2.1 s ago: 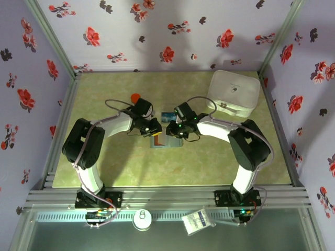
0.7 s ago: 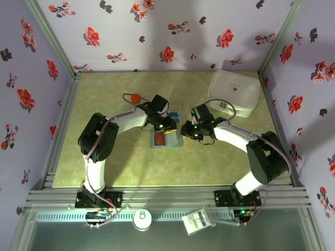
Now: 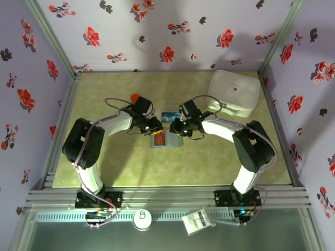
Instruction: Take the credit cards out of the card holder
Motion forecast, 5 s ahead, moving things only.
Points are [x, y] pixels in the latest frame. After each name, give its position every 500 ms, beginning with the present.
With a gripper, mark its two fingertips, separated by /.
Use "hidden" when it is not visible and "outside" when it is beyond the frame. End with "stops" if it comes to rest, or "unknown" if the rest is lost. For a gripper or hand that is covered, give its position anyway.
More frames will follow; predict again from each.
red credit card: [160, 139] [160, 139] [160, 138] [161, 138] [161, 138] [161, 138] [161, 138] [162, 138] [163, 137] [169, 136] [176, 128]
robot's left gripper: [159, 130]/[162, 129] [154, 135]/[154, 134] [154, 135]/[154, 135] [154, 135]/[154, 135] [153, 134]/[154, 134] [156, 134]/[156, 134] [155, 136]/[155, 136] [156, 136]/[156, 136] [155, 136]/[156, 136] [155, 136]/[156, 136] [155, 131]/[155, 131]
robot's right gripper: [170, 131]/[173, 132] [163, 136]/[166, 137] [162, 135]/[164, 136] [162, 136]/[165, 137] [163, 135]/[166, 136] [163, 134]/[167, 135] [163, 136]/[166, 137] [164, 135]/[166, 136] [165, 134]/[166, 134] [172, 132]/[173, 132] [177, 126]/[177, 126]

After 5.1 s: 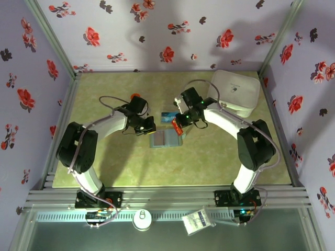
red credit card: [177, 127] [180, 120] [177, 114] [173, 109] [171, 106] [171, 108] stops
robot's left gripper: [154, 130]/[155, 130] [150, 132]/[150, 132] [149, 132]/[149, 132] [146, 132]/[147, 132] [146, 131]/[147, 130] [146, 131]/[146, 130] [146, 131]/[146, 131] [147, 128]/[148, 128] [151, 132]/[152, 132] [151, 138]/[152, 138] [151, 138]/[151, 138]
robot's right gripper: [178, 123]/[178, 123] [178, 118]/[178, 117] [175, 107]/[175, 106] [172, 103]/[172, 102] [170, 104]/[170, 103] [170, 103]/[170, 101] [170, 102]/[170, 99] [172, 102]/[175, 99] [170, 115]/[172, 115] [160, 131]/[163, 132] [158, 132]/[161, 133]

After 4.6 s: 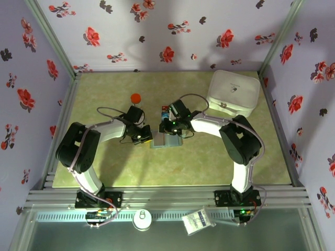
robot's left gripper: [151, 138]/[151, 138] [151, 138]/[151, 138] [151, 138]/[151, 138] [151, 138]/[151, 138] [150, 138]/[150, 138] [150, 138]/[151, 138] [149, 135]/[151, 134] [154, 132]/[158, 130] [156, 134]/[160, 132] [156, 134]/[160, 132] [158, 133]/[160, 132]
robot's right gripper: [159, 131]/[162, 132] [158, 132]/[161, 133] [159, 136]/[162, 137] [161, 137]/[164, 137] [163, 137]/[164, 137] [165, 136]/[165, 136] stops

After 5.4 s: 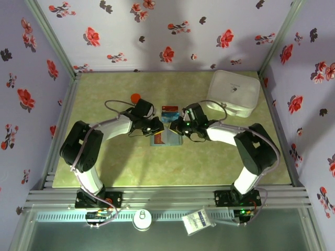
robot's left gripper: [162, 129]/[163, 129] [170, 130]/[171, 130] [172, 133]/[173, 133] [175, 126]/[178, 125] [164, 128]/[167, 127] [154, 134]/[154, 134] stops
robot's right gripper: [170, 128]/[171, 128] [177, 127]/[178, 128] [180, 128]/[181, 129] [181, 129]/[182, 130] [178, 131]/[180, 132] [165, 132]/[167, 133] [162, 134]/[164, 135] [161, 134]/[164, 135] [162, 135]/[165, 135] [164, 135]/[166, 136] [165, 135]/[167, 136]

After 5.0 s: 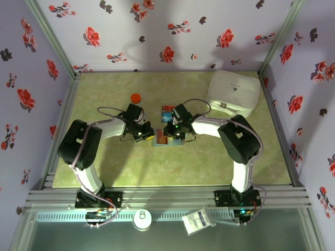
robot's left gripper: [153, 135]/[154, 135] [153, 134]/[154, 134] [160, 135]/[160, 135] [156, 137]/[157, 137] [155, 135]/[155, 135] [155, 133]/[155, 132] [154, 133]/[154, 133] stops

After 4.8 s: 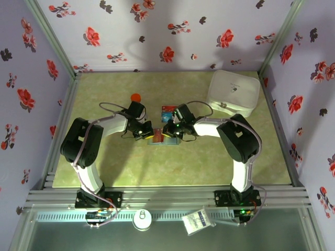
red credit card: [158, 135] [165, 135] [167, 136] [167, 136] [166, 136] [165, 135] [167, 133] [172, 124] [174, 115] [172, 105] [171, 106]
robot's left gripper: [152, 135]/[152, 135] [153, 135]/[153, 135] [153, 136]/[153, 135] [153, 136]/[153, 136] [153, 136]/[153, 136] [153, 136]/[153, 136] [152, 137]/[153, 136] [150, 133]/[151, 133] [147, 136]/[147, 136] [146, 135]/[147, 134] [145, 133]/[146, 133]
robot's right gripper: [162, 133]/[163, 133] [168, 133]/[169, 133] [170, 132]/[171, 132] [168, 132]/[169, 132] [167, 132]/[169, 132] [166, 134]/[167, 134] [168, 131]/[168, 132] [172, 122]/[173, 122] [175, 114]/[175, 113] [173, 104]/[173, 104] [171, 106]/[171, 105]

